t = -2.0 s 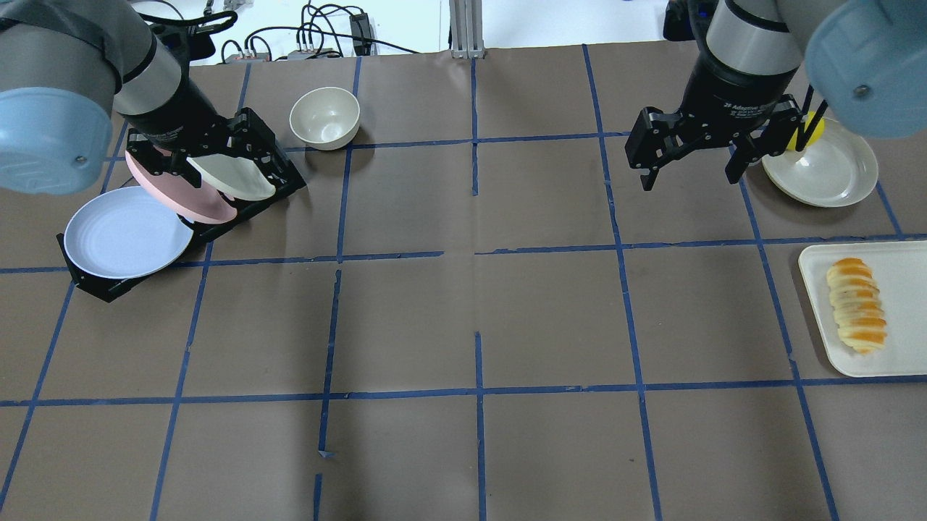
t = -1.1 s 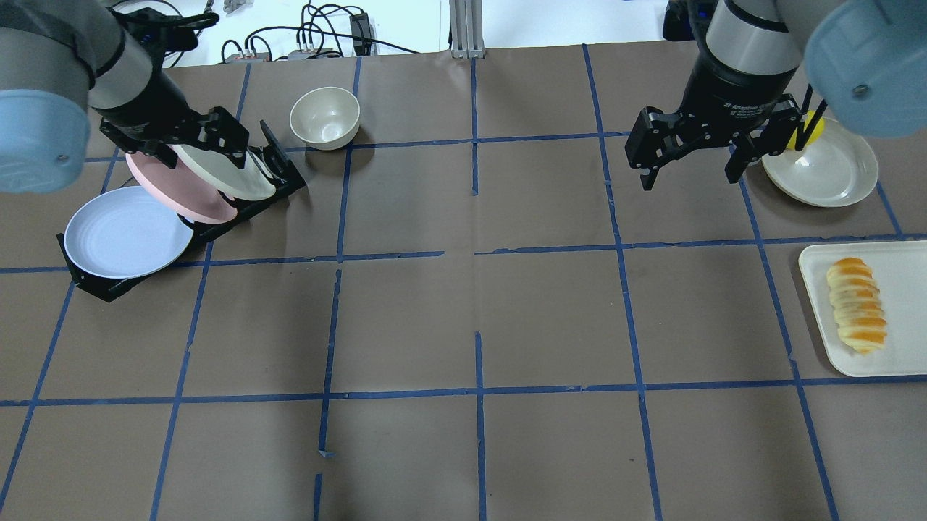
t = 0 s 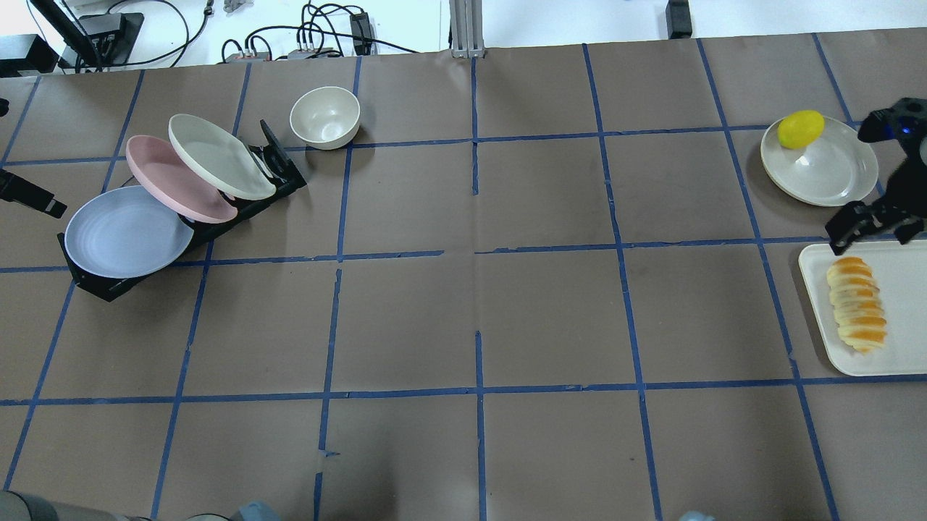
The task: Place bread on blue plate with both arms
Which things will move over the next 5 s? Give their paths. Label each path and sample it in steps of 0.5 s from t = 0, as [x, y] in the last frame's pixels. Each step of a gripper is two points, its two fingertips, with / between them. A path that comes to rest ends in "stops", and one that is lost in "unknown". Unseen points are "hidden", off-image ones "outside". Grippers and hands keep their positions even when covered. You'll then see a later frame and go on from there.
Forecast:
blue plate: [127, 233] [127, 233] [127, 233] [127, 233] [127, 233] [127, 233] [125, 231] [109, 228] [103, 226] [241, 219] [365, 217]
golden bread roll: [856, 304] [856, 304] [857, 307] [860, 304] [881, 297] [891, 263] [838, 241] [784, 251] [728, 270] [702, 275] [675, 277]
robot's left gripper: [13, 192]/[55, 210] [36, 179]/[69, 195] [72, 180]/[101, 194] [88, 183]/[114, 197] [93, 191]/[116, 203] [100, 200]/[114, 206] [98, 199]/[99, 200] [74, 194]/[75, 194] [53, 196]/[55, 196] [177, 204]/[179, 204] [302, 203]/[305, 203]
robot's right gripper: [848, 269]/[905, 263] [838, 286]/[886, 283] [826, 285]/[868, 282] [838, 282]/[850, 281] [869, 263]/[879, 262] [873, 221]/[880, 220] [808, 203]/[816, 201] [740, 215]/[747, 213] [704, 229]/[711, 227] [688, 240]/[696, 239] [664, 233]/[672, 233]

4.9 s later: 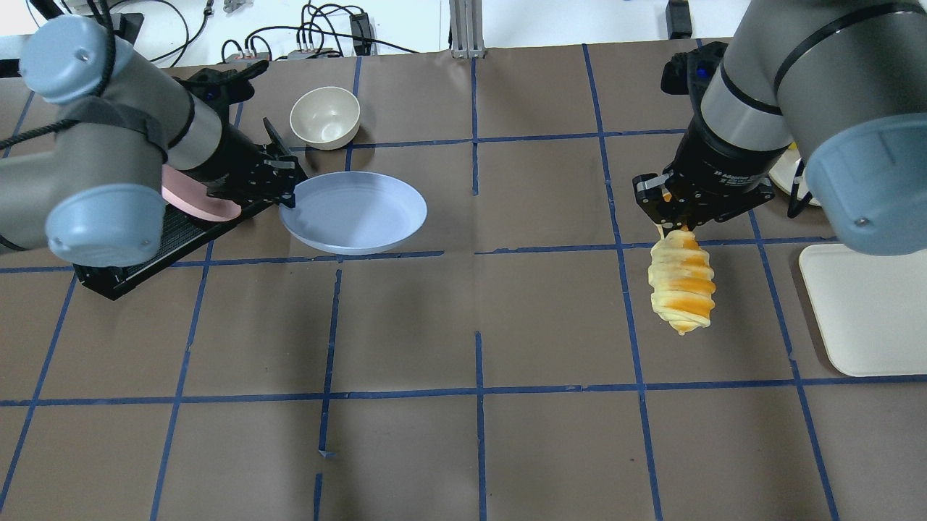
blue plate: [353, 213] [415, 234] [476, 255] [483, 292] stops
golden bread roll: [681, 279] [650, 264] [620, 250] [572, 239] [525, 246] [502, 278] [491, 301] [484, 310] [480, 315] [467, 313] [463, 313]
robot's left gripper: [284, 203]/[287, 202] [376, 221]/[378, 220] [426, 260]/[428, 259] [399, 266]/[431, 259] [285, 228]/[338, 224] [206, 157]/[266, 150] [185, 150]/[249, 143] [185, 164]/[249, 156] stops
robot's right gripper: [669, 234]/[677, 234] [638, 222]/[646, 221] [602, 205]/[609, 204] [563, 202]/[569, 201] [511, 212]/[517, 212] [492, 255]/[498, 253] [486, 272]/[491, 271] [473, 280]/[479, 279] [459, 291]/[502, 283] [462, 216]/[517, 206] [556, 138]/[615, 126]

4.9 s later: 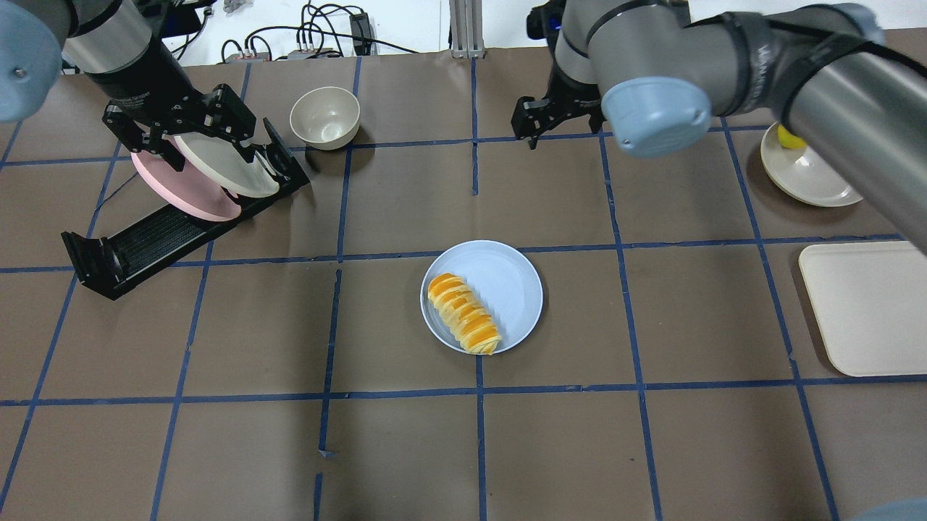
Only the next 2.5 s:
robot's right gripper: [530, 144]/[587, 131] [648, 135]/[713, 120] [660, 153]/[734, 146] [664, 156]/[741, 163] stops

